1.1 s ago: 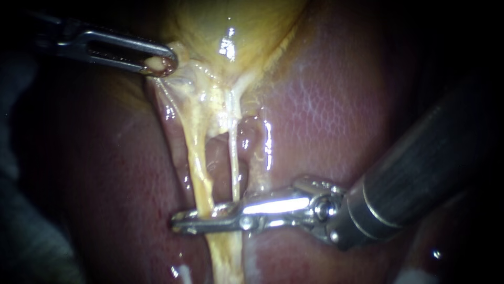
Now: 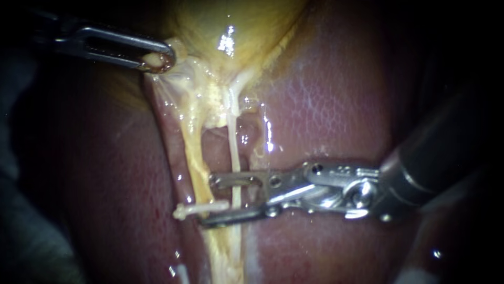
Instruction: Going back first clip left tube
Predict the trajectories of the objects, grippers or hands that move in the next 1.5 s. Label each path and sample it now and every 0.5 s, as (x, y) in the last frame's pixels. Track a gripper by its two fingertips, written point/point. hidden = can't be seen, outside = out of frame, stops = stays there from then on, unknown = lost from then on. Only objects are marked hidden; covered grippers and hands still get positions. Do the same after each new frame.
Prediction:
white surgical clip: (200, 210) (201, 210) (204, 211) (220, 220)
yellow gallbladder with two tubes: (218, 69) (219, 70) (221, 73) (233, 79)
left gripper: (174, 57)/(169, 66) (175, 58)/(170, 68) (178, 62)/(173, 71) (205, 79)/(199, 87)
right gripper: (210, 180)/(201, 222) (268, 153)/(264, 205) (310, 138)/(307, 192) (310, 139)/(308, 194)

